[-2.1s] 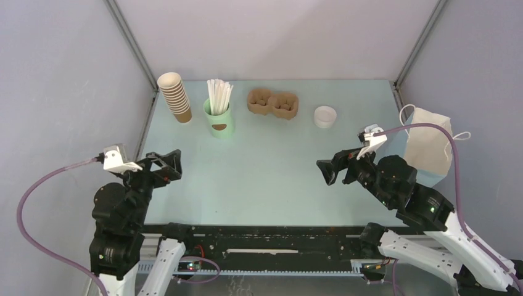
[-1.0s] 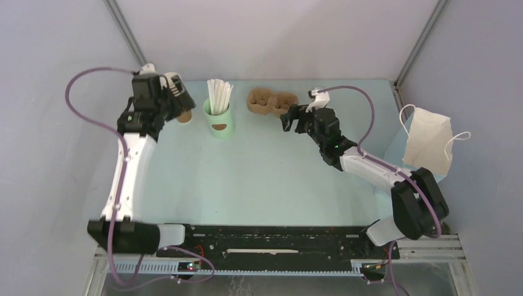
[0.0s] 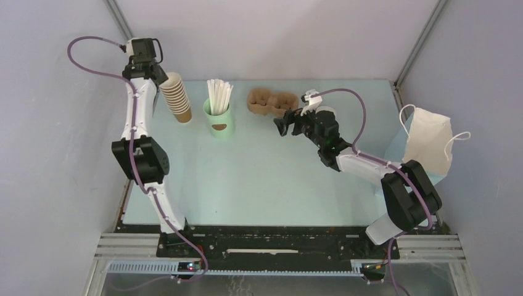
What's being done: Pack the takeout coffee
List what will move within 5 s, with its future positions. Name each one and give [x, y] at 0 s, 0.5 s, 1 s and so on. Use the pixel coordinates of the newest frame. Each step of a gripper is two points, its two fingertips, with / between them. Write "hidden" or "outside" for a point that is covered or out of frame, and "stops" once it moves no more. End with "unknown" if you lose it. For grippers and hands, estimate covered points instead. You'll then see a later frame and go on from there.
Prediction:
brown paper cup: [172, 86] [172, 86] [172, 86] [172, 86] [172, 86] [172, 86] [172, 86] [170, 82] [164, 68] [201, 105] [257, 167]
robot's left gripper: [150, 86]/[159, 80] [153, 84]/[158, 81] [156, 88]/[160, 85] [155, 85]/[159, 83] [156, 85]/[158, 83] [157, 85]/[159, 83] [158, 84]/[158, 84] [158, 82]/[158, 82] [147, 65]/[147, 65] [200, 104]/[200, 104] [248, 158]/[248, 158]
robot's right gripper: [276, 118]/[293, 112] [275, 118]/[292, 112] [275, 118]/[293, 112] [275, 118]/[292, 112] [275, 118]/[292, 112] [275, 119]/[292, 112] [275, 118]/[291, 112] [275, 118]/[291, 112] [274, 118]/[291, 111] [280, 118]/[298, 113] [311, 115]/[329, 117]

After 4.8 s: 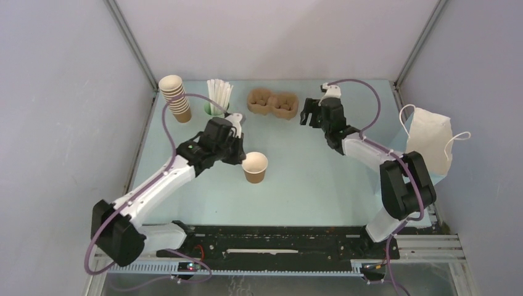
brown paper cup: [255, 167] [260, 169] [261, 174] stops
robot's left gripper: [244, 156]/[244, 156] [251, 160]/[251, 160] [247, 165]/[251, 166] [237, 151]/[252, 153] [240, 128]/[257, 131] stops
robot's right gripper: [302, 114]/[320, 115] [315, 108]/[331, 110] [317, 115]/[326, 115] [314, 116]/[322, 116] [314, 115]/[317, 115] [316, 115]/[316, 115] [316, 114]/[316, 114] [318, 114]/[318, 114] [319, 113]/[319, 113] [320, 108]/[320, 108] [320, 106]/[324, 107]

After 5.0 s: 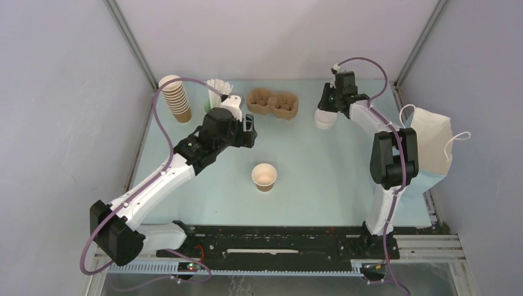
white plastic lid: [326, 114] [325, 116] [325, 116] [324, 116] [324, 116] [326, 113] [324, 109] [309, 116] [285, 133] [269, 145] [269, 147]
robot's left gripper: [238, 130]/[255, 133] [238, 130]/[256, 133] [238, 130]/[256, 133] [238, 130]/[256, 133] [238, 130]/[256, 133] [237, 130]/[255, 133] [237, 129]/[255, 132] [241, 136]/[262, 141] [237, 136]/[258, 140] [246, 142]/[258, 144] [255, 147]/[256, 147]
robot's right gripper: [320, 106]/[324, 107] [334, 110]/[342, 112] [337, 116]/[341, 118] [337, 116]/[339, 117] [338, 117]/[338, 117] [338, 117]/[338, 117] [341, 109]/[341, 109] [309, 114]/[309, 114] [288, 136]/[288, 136] [282, 140]/[282, 140] [280, 142]/[280, 142]

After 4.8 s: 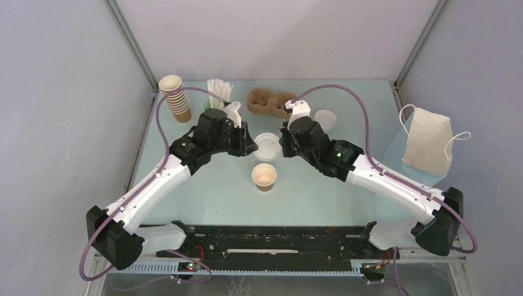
white plastic lid: [267, 146] [271, 147] [272, 153] [269, 163] [266, 165] [270, 162] [271, 161] [267, 163] [263, 166] stops
robot's left gripper: [254, 146]/[257, 147] [258, 146]/[258, 146] [267, 145]/[267, 145] [266, 152]/[266, 152] [264, 154]/[264, 154] [264, 153]/[264, 153] [268, 149]/[268, 149] [268, 149]/[268, 149] [261, 151]/[261, 151] stops
robot's right gripper: [281, 141]/[281, 141] [273, 149]/[286, 144] [288, 172]/[296, 154] [263, 175]/[264, 162] [273, 171]/[269, 159] [273, 168]/[270, 160] [279, 171]/[280, 162] [277, 168]/[281, 161] [283, 180]/[280, 164] [264, 173]/[258, 163] [275, 176]/[266, 162]

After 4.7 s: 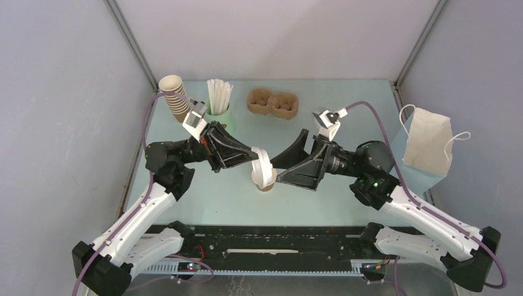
white plastic lid: [261, 167] [262, 166] [262, 165] [261, 165] [261, 164] [261, 162] [263, 159] [269, 155] [278, 150] [286, 166] [277, 168]
robot's left gripper: [258, 154]/[258, 154] [259, 153]/[259, 153] [260, 153]/[260, 153] [260, 152]/[260, 152] [260, 151]/[260, 151] [261, 150]/[261, 150] [262, 144]/[261, 148] [258, 135]/[259, 147] [236, 134]/[249, 136] [238, 170]/[256, 167] [231, 177]/[246, 171]
robot's right gripper: [276, 176]/[267, 163] [270, 174]/[261, 162] [268, 173]/[259, 162] [266, 171]/[257, 161] [264, 167]/[257, 159] [264, 164]/[257, 158] [264, 160]/[259, 155] [269, 154]/[265, 152] [277, 150]/[282, 149] [281, 168]/[294, 163] [270, 174]/[287, 166]

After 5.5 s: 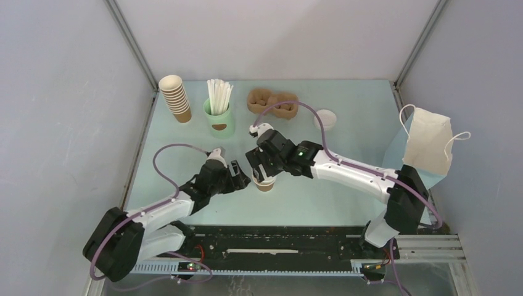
robot's left gripper: [234, 183]/[249, 179] [234, 182]/[249, 179] [233, 182]/[248, 179] [234, 181]/[248, 178] [233, 182]/[248, 178] [233, 182]/[248, 178] [232, 179]/[248, 175] [223, 188]/[239, 181] [242, 173]/[245, 169] [246, 175]/[249, 172] [249, 177]/[252, 174]
robot's right gripper: [256, 174]/[273, 164] [256, 176]/[274, 165] [255, 178]/[272, 167] [256, 177]/[274, 165] [257, 177]/[275, 166] [257, 177]/[276, 165] [254, 174]/[273, 163] [275, 161]/[290, 155] [278, 165]/[284, 166] [277, 166]/[280, 167] [277, 168]/[280, 169]

